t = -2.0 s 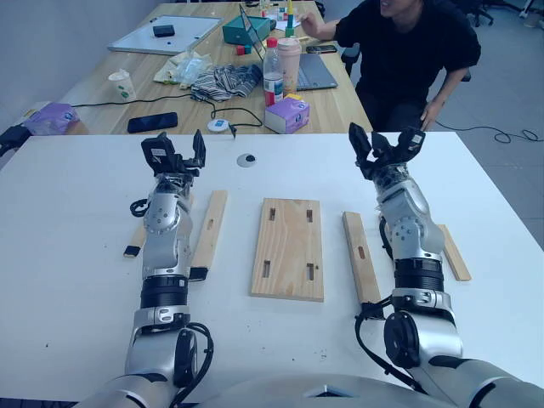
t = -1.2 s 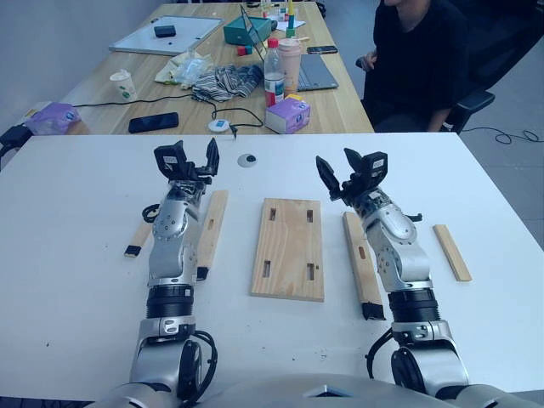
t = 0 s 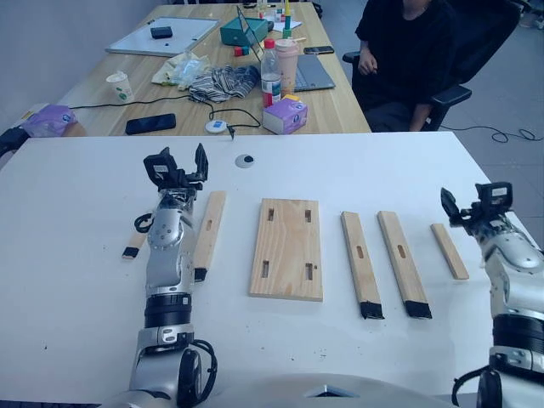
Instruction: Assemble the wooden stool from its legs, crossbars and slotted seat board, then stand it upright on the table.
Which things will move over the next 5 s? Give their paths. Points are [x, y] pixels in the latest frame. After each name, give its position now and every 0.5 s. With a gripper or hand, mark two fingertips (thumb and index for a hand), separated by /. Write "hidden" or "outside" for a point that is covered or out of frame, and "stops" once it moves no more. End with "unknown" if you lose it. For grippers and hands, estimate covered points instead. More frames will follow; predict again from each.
short wooden crossbar: [452, 252] [452, 252] [450, 252] [432, 235] [307, 154] [300, 160] [286, 167] [239, 174] [194, 190] [190, 203] [193, 206]
left gripper: [167, 147]/[201, 143] [149, 175]/[182, 167] [150, 178]/[184, 170] [158, 174]/[189, 166] [286, 143]/[308, 135] [283, 141]/[300, 135] [270, 142]/[284, 138] [224, 155]/[235, 151] [182, 174]/[190, 171] [177, 187]/[184, 185] [182, 190]/[190, 188]
right gripper: [442, 188]/[476, 184] [434, 250]/[464, 247] [438, 257]/[458, 253] [426, 241]/[443, 238] [304, 167]/[319, 154] [299, 173]/[312, 160] [296, 179]/[309, 165] [304, 188]/[318, 172] [319, 191]/[333, 176] [320, 193]/[335, 178] [317, 198]/[330, 183]
hand on the left: [374, 61]/[375, 72] [373, 72]/[371, 85] [364, 76]/[366, 89] [343, 72]/[347, 80] outside outside [330, 44]/[326, 48] stops
hand on the right: [410, 129]/[412, 138] [418, 128]/[420, 138] [333, 53]/[329, 59] [320, 54]/[317, 58] [326, 50]/[321, 54] stops

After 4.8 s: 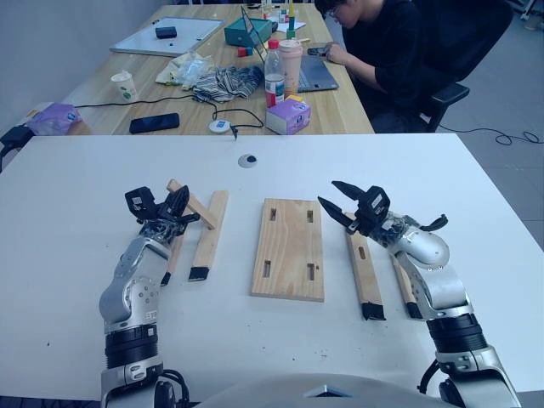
short wooden crossbar: [192, 204] [194, 208] [196, 212] [193, 210] [191, 211] [200, 181] [226, 120] [232, 110] [247, 131] [253, 136] [276, 147]
wooden leg with black tip: [209, 235] [206, 236] [203, 238] [202, 238] [205, 234] [223, 203] [285, 136] [307, 123] [316, 150] [321, 155] [334, 156]
left gripper: [179, 188]/[187, 185] [185, 194]/[194, 191] [190, 200]/[199, 196] [179, 220]/[202, 226] [183, 241]/[215, 251] [203, 222]/[229, 227] [251, 184]/[269, 188] [266, 181]/[284, 187] [274, 198]/[292, 208] [278, 202]/[296, 213] [250, 229]/[261, 239]
right gripper: [318, 196]/[332, 181] [316, 201]/[329, 186] [314, 205]/[326, 190] [316, 205]/[329, 190] [316, 207]/[329, 192] [320, 190]/[334, 177] [299, 179]/[307, 168] [299, 156]/[304, 147] [297, 150]/[309, 149] [301, 145]/[311, 147] [309, 156]/[315, 150]
hand on the right: [329, 50]/[325, 54] [328, 53]/[324, 58] [328, 57]/[324, 62] [328, 54]/[324, 58] [328, 53]/[324, 57] [333, 41]/[328, 44] [337, 43]/[332, 47] [335, 50]/[330, 54] [328, 50]/[323, 54] [327, 50]/[322, 54] [328, 42]/[324, 46]

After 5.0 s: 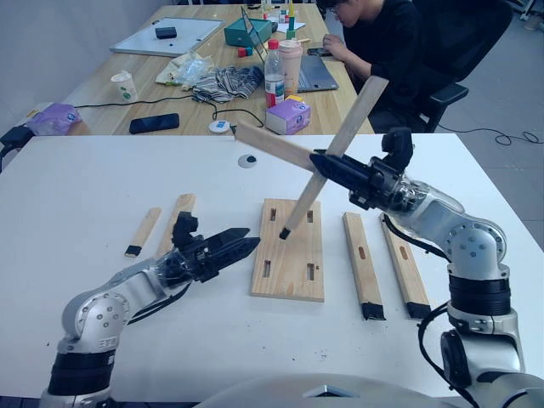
short wooden crossbar: [276, 147] [281, 200] [286, 233] [286, 242] [285, 247] stops
wooden leg with black tip: [334, 156] [330, 202] [335, 229] [337, 237] [337, 244] stops
wooden leg with black tip: [405, 264] [405, 264] [405, 264] [405, 264] [405, 264] [405, 264] [409, 262] [368, 133] [310, 114] [283, 117] [263, 117]
left gripper: [250, 229]/[261, 239] [235, 233]/[247, 239] [230, 234]/[241, 238] [230, 234]/[242, 238] [229, 234]/[241, 237] [226, 238]/[240, 242] [211, 229]/[229, 231] [202, 127]/[223, 132] [267, 118]/[281, 133] [276, 115]/[287, 129] [267, 107]/[276, 116]
right gripper: [309, 156]/[315, 150] [308, 208]/[312, 195] [312, 244]/[314, 224] [313, 255]/[313, 234] [338, 254]/[345, 225] [372, 253]/[391, 232] [389, 256]/[410, 245] [356, 144]/[379, 132] [307, 144]/[325, 124] [294, 155]/[309, 132] [292, 160]/[303, 136]
hand on the left: [329, 38]/[324, 43] [327, 44]/[321, 49] [327, 48]/[322, 53] [327, 51]/[321, 55] [326, 49]/[321, 53] [326, 47]/[321, 51] [328, 47]/[323, 51] [330, 44]/[326, 48] stops
hand on the right: [328, 42]/[324, 46] [325, 48]/[320, 53] [325, 53]/[321, 58] [324, 56]/[320, 61] [325, 54]/[320, 59] [326, 53]/[321, 57] [327, 53]/[324, 57] [330, 50]/[326, 54] stops

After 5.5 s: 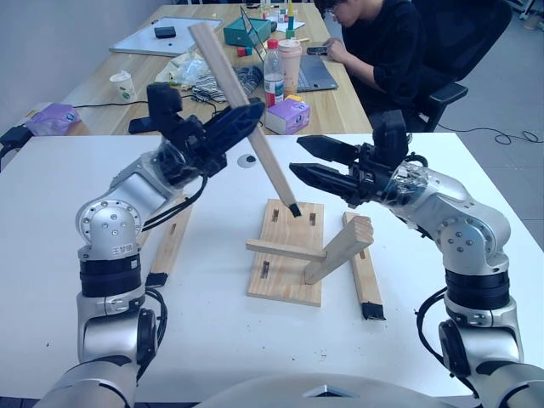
short wooden crossbar: [286, 250] [286, 250] [289, 254] [291, 256] [291, 256] [291, 254] [305, 250] [320, 243] [325, 235] [327, 227] [328, 228]
wooden leg with black tip: [339, 248] [339, 248] [343, 252] [345, 253] [345, 253] [346, 252] [361, 249] [376, 239] [379, 230] [379, 224] [379, 224]
wooden leg with black tip: [244, 117] [228, 200] [232, 213] [227, 227] [225, 236] [236, 237] [256, 236] [272, 231] [279, 225] [283, 219] [287, 219]
slotted wooden seat board: [289, 252] [289, 252] [291, 255] [292, 256] [292, 256] [293, 255] [301, 251] [311, 245] [315, 239] [317, 233] [317, 233]
left gripper: [258, 99]/[265, 104] [229, 179]/[237, 181] [238, 192]/[242, 197] [239, 210]/[240, 224] [244, 225]/[242, 247] [256, 230]/[253, 254] [274, 229]/[272, 253] [288, 224]/[289, 247] [293, 217]/[295, 240] [296, 211]/[299, 233] [298, 212]/[302, 234]
right gripper: [289, 165]/[297, 139] [337, 137]/[349, 122] [336, 137]/[348, 122] [336, 144]/[348, 129] [336, 151]/[348, 137] [335, 156]/[347, 141] [333, 162]/[346, 146] [330, 145]/[340, 113] [324, 168]/[326, 135] [316, 228]/[310, 210] [316, 229]/[313, 218]

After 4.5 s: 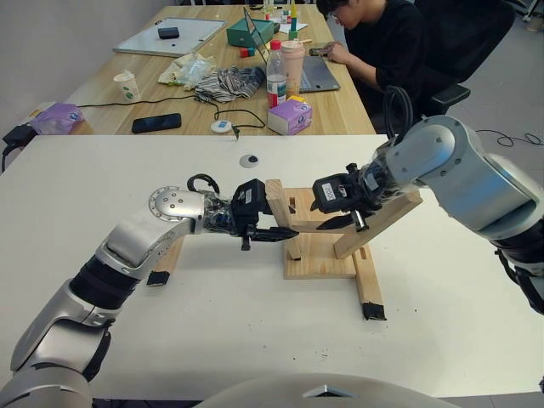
short wooden crossbar: [327, 227] [328, 228] [330, 227] [331, 227] [331, 227] [331, 227] [331, 227] [314, 213] [312, 203] stops
wooden leg with black tip: [379, 224] [379, 224] [380, 221] [380, 219] [380, 218] [380, 218] [380, 218] [355, 193] [346, 183] stops
wooden leg with black tip: [363, 265] [363, 265] [366, 265] [366, 265] [366, 265] [376, 260] [387, 258] [386, 256] [394, 258] stops
slotted wooden seat board: [317, 233] [317, 233] [319, 233] [318, 232] [318, 232] [318, 232] [318, 232] [298, 224] [288, 218] stops
left gripper: [296, 211]/[299, 233] [298, 212]/[302, 234] [302, 213]/[306, 234] [260, 239]/[268, 260] [239, 234]/[255, 255] [250, 237]/[267, 258] [257, 237]/[274, 259] [264, 233]/[280, 257] [236, 237]/[246, 265] [238, 210]/[249, 235] [239, 182]/[253, 206]
right gripper: [316, 228]/[310, 210] [316, 229]/[313, 218] [317, 229]/[316, 220] [303, 190]/[303, 177] [367, 186]/[379, 173] [368, 227]/[386, 215] [373, 236]/[390, 225] [337, 226]/[348, 211] [367, 203]/[382, 192] [350, 226]/[363, 215] [333, 250]/[343, 237]

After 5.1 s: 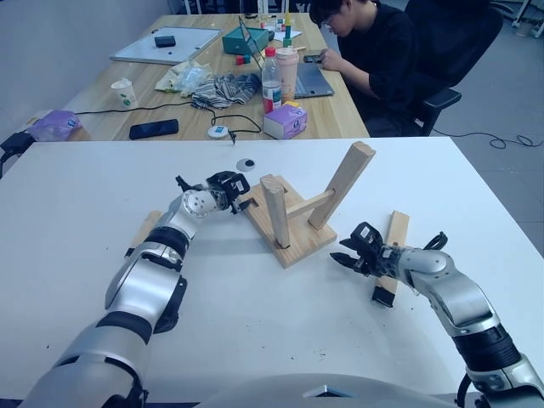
short wooden crossbar: [312, 203] [312, 203] [312, 203] [312, 203] [317, 202] [323, 201] [329, 200] [325, 190] [324, 190] [301, 177] [298, 165]
wooden leg with black tip: [346, 183] [346, 183] [346, 183] [346, 183] [343, 181] [339, 179] [335, 176] [295, 170] [290, 174] [267, 166] [265, 155]
wooden leg with black tip: [278, 210] [278, 210] [278, 210] [278, 210] [292, 215] [309, 222] [326, 229] [362, 196] [365, 189] [337, 173] [332, 160]
slotted wooden seat board: [288, 218] [288, 218] [288, 218] [288, 218] [286, 224] [284, 231] [282, 238] [293, 258] [301, 263] [287, 249] [287, 236]
left gripper: [240, 177]/[253, 200] [240, 198]/[250, 225] [227, 196]/[240, 222] [223, 190]/[238, 216] [219, 193]/[235, 218] [214, 199]/[231, 221] [209, 205]/[227, 225] [238, 243]/[242, 276] [236, 202]/[250, 232] [239, 216]/[252, 243] [203, 193]/[224, 216]
right gripper: [330, 254]/[339, 241] [328, 246]/[338, 234] [288, 250]/[306, 229] [277, 242]/[292, 226] [293, 243]/[305, 226] [313, 247]/[323, 227] [333, 252]/[341, 228] [333, 204]/[351, 188] [361, 212]/[379, 194] [326, 241]/[342, 223] [344, 223]/[361, 206]
hand on the left: [326, 51]/[320, 54] [327, 45]/[321, 49] [329, 45]/[324, 49] [330, 46]/[325, 49] [331, 45]/[326, 49] [331, 45]/[326, 48] [331, 44]/[326, 48] [327, 42]/[322, 46] [330, 45]/[325, 50] [345, 61]/[345, 73] [348, 61]/[349, 75]
hand on the right: [325, 56]/[320, 61] [326, 50]/[322, 55] [327, 51]/[323, 56] [328, 52]/[324, 56] [328, 51]/[324, 56] [328, 51]/[324, 56] [328, 50]/[324, 55] [326, 48]/[321, 53] [329, 43]/[326, 46] [347, 17]/[348, 13] outside

